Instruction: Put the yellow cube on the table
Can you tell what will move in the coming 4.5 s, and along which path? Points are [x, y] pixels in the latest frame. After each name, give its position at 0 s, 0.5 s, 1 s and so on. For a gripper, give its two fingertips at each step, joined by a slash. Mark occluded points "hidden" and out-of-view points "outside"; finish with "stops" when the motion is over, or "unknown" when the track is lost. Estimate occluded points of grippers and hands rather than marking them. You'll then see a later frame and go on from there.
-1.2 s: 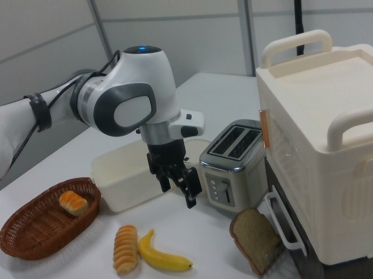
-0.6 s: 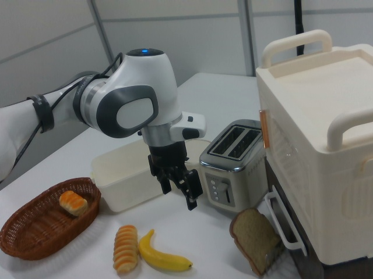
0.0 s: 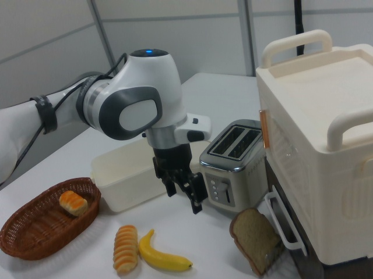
gripper: [198, 211]/[174, 196] [246, 260]/[212, 240] outside outside outside outside [197, 247]/[184, 238] [183, 239]/[168, 225] [180, 232]/[164, 220] [185, 218]/[165, 203]

